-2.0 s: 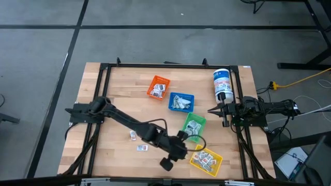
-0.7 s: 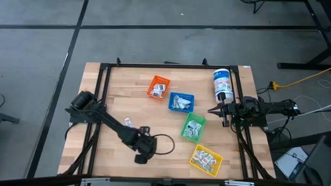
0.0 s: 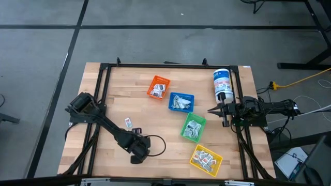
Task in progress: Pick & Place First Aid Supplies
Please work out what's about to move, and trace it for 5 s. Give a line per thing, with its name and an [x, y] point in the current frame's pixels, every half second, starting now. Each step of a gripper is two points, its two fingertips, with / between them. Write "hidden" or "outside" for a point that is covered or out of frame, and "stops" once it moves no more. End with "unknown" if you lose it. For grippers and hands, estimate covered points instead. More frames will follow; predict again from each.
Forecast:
small white sachet 1: hidden [154, 156] [163, 156] [177, 150] [190, 147] [201, 154] stops
robot's left gripper: [142, 145]/[142, 148] [145, 150]/[145, 150] [163, 155]/[163, 155] [177, 149]/[177, 149] [189, 147]/[189, 147] [203, 158]/[203, 158] [203, 159]/[203, 160] [203, 157]/[201, 160] [189, 154]/[187, 156] [172, 150]/[171, 152] [156, 139]/[155, 141]

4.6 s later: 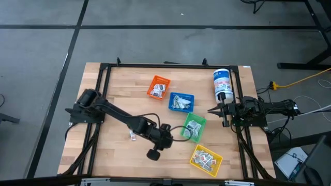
robot's left gripper: [168, 147]/[167, 149] [150, 139]/[150, 141] [135, 136]/[135, 138] [133, 132]/[134, 133] [134, 130]/[134, 132] [133, 131]/[133, 133] [135, 134]/[135, 135] [156, 142]/[156, 142] [163, 146]/[163, 146] [146, 140]/[147, 142] [149, 136]/[150, 141]

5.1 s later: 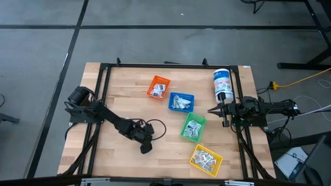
small white sachet 2: hidden hidden [158, 147] [172, 149] [186, 151] [200, 152] stops
robot's left gripper: [149, 137]/[150, 141] [150, 138]/[150, 139] [161, 142]/[161, 142] [176, 140]/[176, 140] [186, 146]/[186, 146] [202, 153]/[202, 153] [203, 152]/[203, 152] [203, 149]/[202, 153] [192, 135]/[191, 139] [169, 117]/[169, 121] [147, 114]/[149, 117]

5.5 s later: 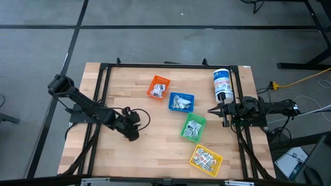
small white sachet 3: hidden hidden hidden [132, 123] [142, 128] [154, 135] [172, 143] [189, 148] [197, 149] [199, 148] [202, 148]
robot's left gripper: [140, 121]/[141, 125] [129, 122]/[130, 125] [128, 124]/[130, 127] [129, 124]/[130, 127] [137, 130]/[137, 130] [155, 138]/[155, 138] [172, 146]/[172, 146] [190, 151]/[189, 151] [197, 154]/[197, 154] [200, 153]/[199, 153] [201, 151]/[201, 152]

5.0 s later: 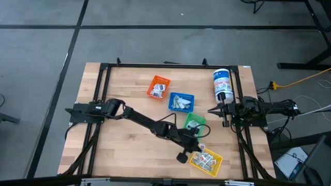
robot's left gripper: [201, 151]/[201, 152] [201, 152]/[200, 153] [200, 158]/[198, 161] [195, 152]/[193, 156] [172, 131]/[171, 135] [145, 121]/[144, 125] [139, 116]/[138, 119] [134, 103]/[134, 107] [132, 98]/[132, 102] stops

